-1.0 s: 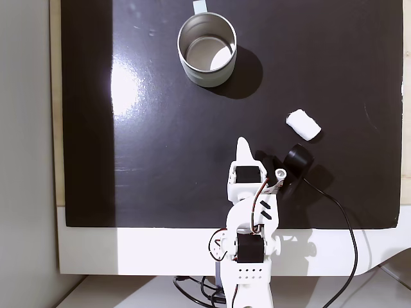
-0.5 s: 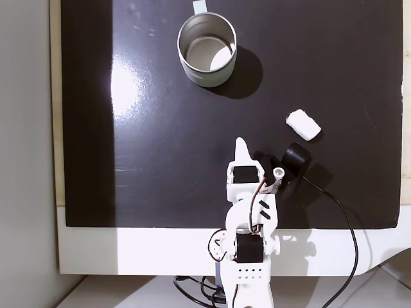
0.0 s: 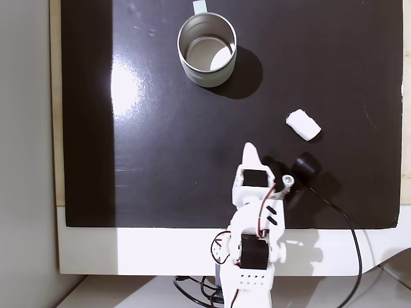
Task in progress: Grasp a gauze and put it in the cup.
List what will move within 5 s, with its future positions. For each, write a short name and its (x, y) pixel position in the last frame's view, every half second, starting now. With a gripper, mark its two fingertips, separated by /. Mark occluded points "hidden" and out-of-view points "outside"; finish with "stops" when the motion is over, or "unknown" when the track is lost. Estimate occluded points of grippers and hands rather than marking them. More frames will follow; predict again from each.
white gauze roll: (303, 125) (303, 125) (303, 125) (303, 125) (303, 126) (304, 127) (303, 127) (298, 124) (280, 110) (239, 73) (218, 48)
gripper: (251, 144)/(251, 144) (289, 133)/(294, 128) (305, 134)/(322, 120) (304, 133)/(325, 115) (297, 130)/(316, 112) (294, 129)/(305, 119) (300, 130)/(304, 127) (293, 122)/(298, 117) (287, 120)/(291, 115) (239, 76)/(242, 69) (218, 48)/(221, 41)

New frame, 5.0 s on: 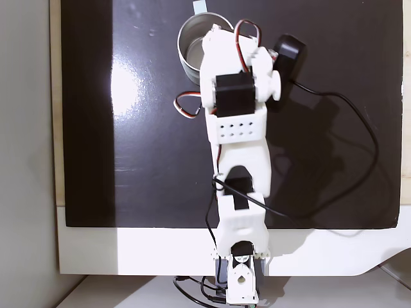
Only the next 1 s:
white gauze roll: (218, 48) (199, 45) hidden
gripper: (218, 48)/(221, 41) (201, 43)/(202, 36) (197, 47)/(202, 20)

